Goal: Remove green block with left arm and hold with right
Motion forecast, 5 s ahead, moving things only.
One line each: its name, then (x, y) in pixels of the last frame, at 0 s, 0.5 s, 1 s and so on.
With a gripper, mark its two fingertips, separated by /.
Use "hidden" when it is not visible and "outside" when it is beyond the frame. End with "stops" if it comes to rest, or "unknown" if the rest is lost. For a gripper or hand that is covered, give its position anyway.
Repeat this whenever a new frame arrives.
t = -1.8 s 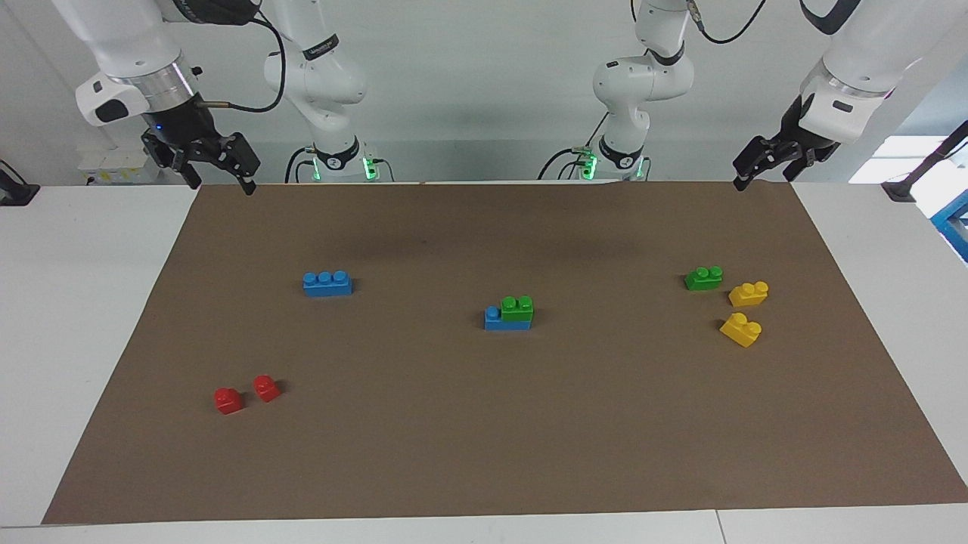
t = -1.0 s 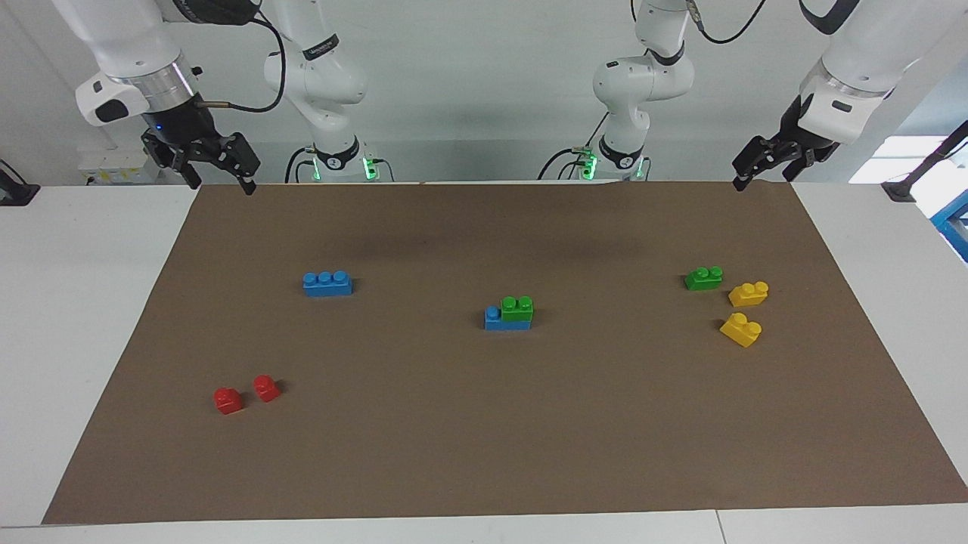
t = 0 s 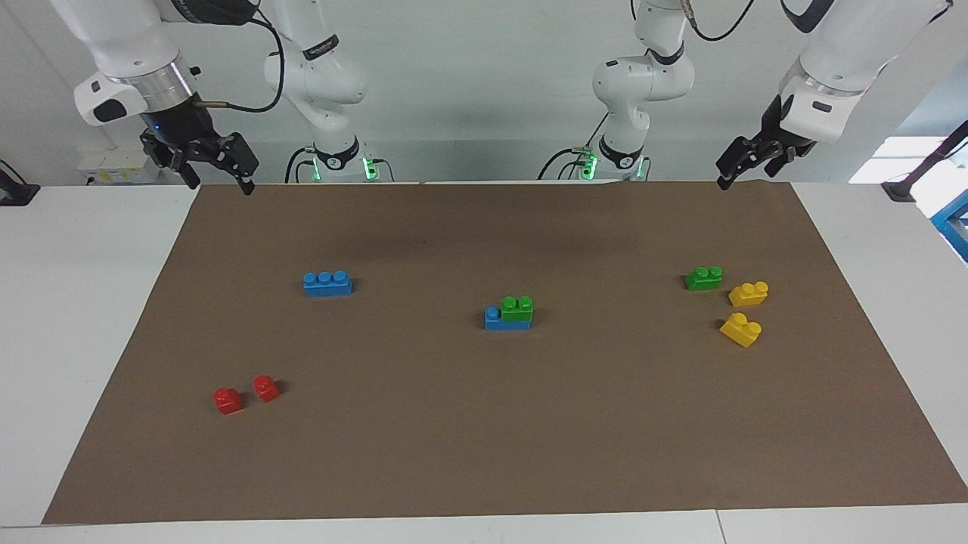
robot's left gripper: (726, 185)/(770, 173) (666, 209)/(688, 181) (661, 215)/(676, 186) (660, 215)/(676, 186) (658, 219)/(669, 188) (658, 219)/(669, 188) (658, 221)/(664, 190) (658, 222)/(662, 190) (658, 222)/(662, 190) (638, 230)/(629, 197) (628, 233)/(617, 200)
robot's right gripper: (197, 185)/(248, 191) (197, 185)/(248, 191) (198, 186)/(248, 191) (214, 190)/(263, 198) (298, 206)/(327, 229) (375, 243)/(381, 278) (421, 266)/(425, 302) (452, 281)/(455, 316) (465, 291)/(468, 326) (475, 294)/(478, 328) (481, 300)/(484, 333)

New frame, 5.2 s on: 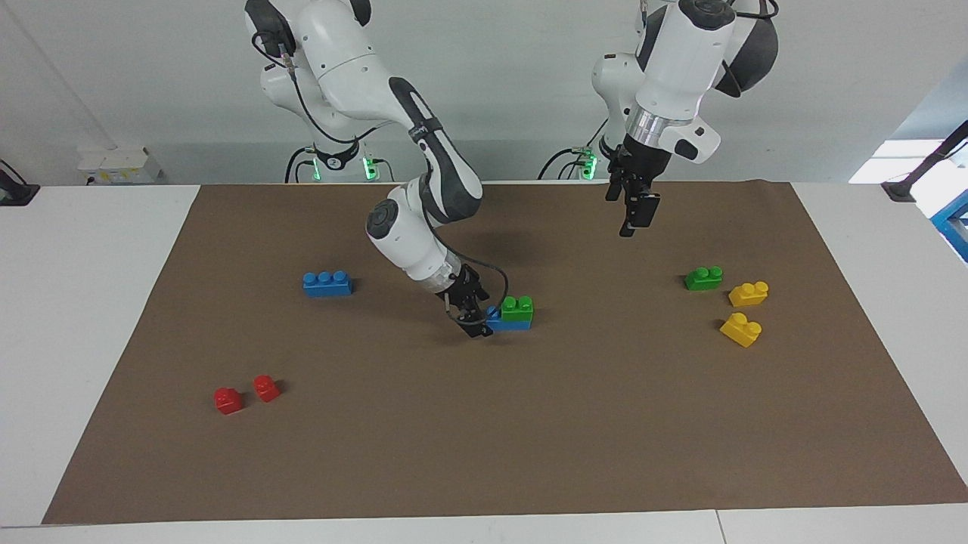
green block: (517, 308) (517, 308) (517, 306) (517, 301) (517, 302) (517, 302) (516, 302) (516, 302) (516, 304) (525, 302) (563, 292)
robot's left gripper: (627, 234)/(613, 202) (589, 261)/(573, 228) (561, 290)/(548, 257) (549, 302)/(536, 268) (533, 306)/(521, 273) (524, 307)/(513, 274) (523, 312)/(512, 280) (522, 311)/(514, 292) (522, 310)/(517, 298) (531, 308)/(526, 295) (572, 297)/(565, 285)
robot's right gripper: (486, 301)/(488, 334) (490, 303)/(493, 334) (494, 314)/(496, 327) stops

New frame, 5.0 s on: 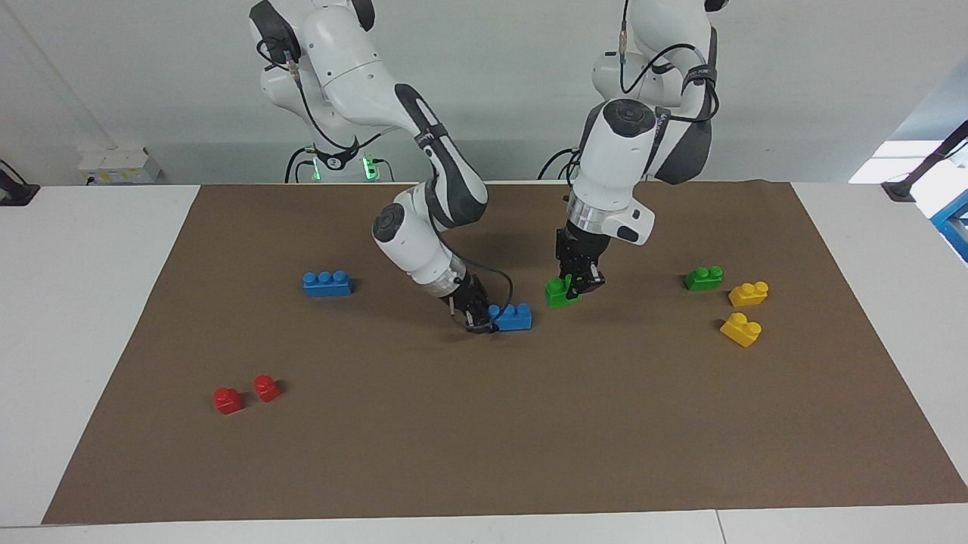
green block: (563, 292) (584, 291) (624, 289) (664, 289) (675, 298) (680, 307) stops
long blue block: (510, 317) (466, 322) (392, 333) (328, 337) (307, 335) (314, 337) (322, 339) stops
robot's left gripper: (572, 298)/(565, 285) (590, 297)/(586, 284) (621, 297)/(623, 285) (672, 295)/(677, 284) (679, 307)/(683, 296) (682, 318)/(685, 307) (685, 320)/(689, 310) (684, 327)/(695, 303) (701, 323)/(713, 294) (715, 297)/(730, 268) (730, 244)/(758, 223)
robot's right gripper: (494, 319)/(495, 331) (469, 322)/(470, 335) (378, 335)/(380, 349) (314, 343)/(315, 357) (294, 336)/(295, 349) (309, 342)/(309, 355) (314, 337)/(314, 355) (307, 331)/(307, 364) (288, 303)/(294, 336) (238, 257)/(273, 272) (210, 209)/(260, 212)

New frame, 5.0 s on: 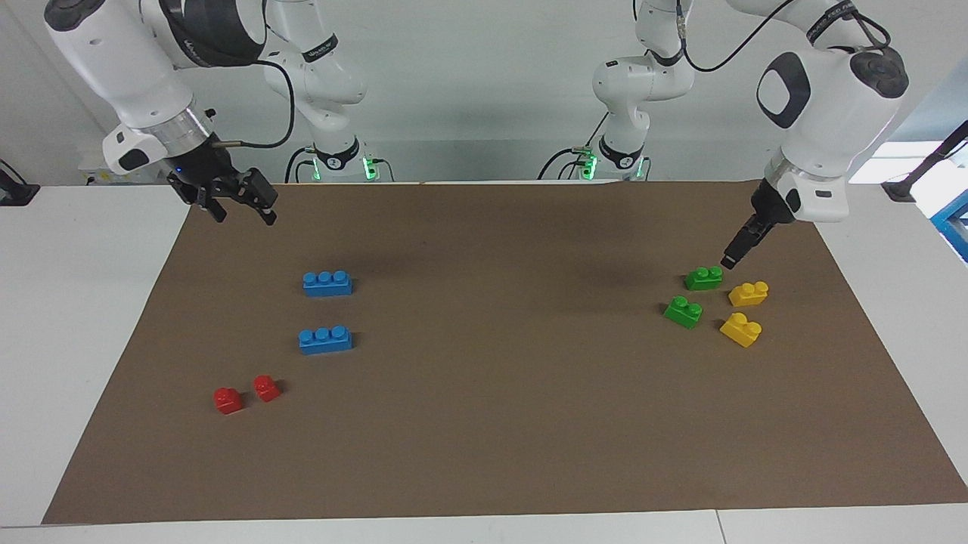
robot's left gripper: (730, 244)/(758, 223) (739, 182)/(781, 169) (746, 197)/(789, 184) (746, 202)/(790, 190) (744, 195)/(790, 186) (745, 191)/(793, 183) stops
robot's right gripper: (210, 209)/(260, 212) (210, 210)/(262, 211) (235, 210)/(289, 207) (278, 193)/(333, 185) (261, 189)/(315, 189) (261, 190)/(314, 192) (247, 193)/(300, 196) (233, 196)/(286, 199) (210, 197)/(262, 201) stops

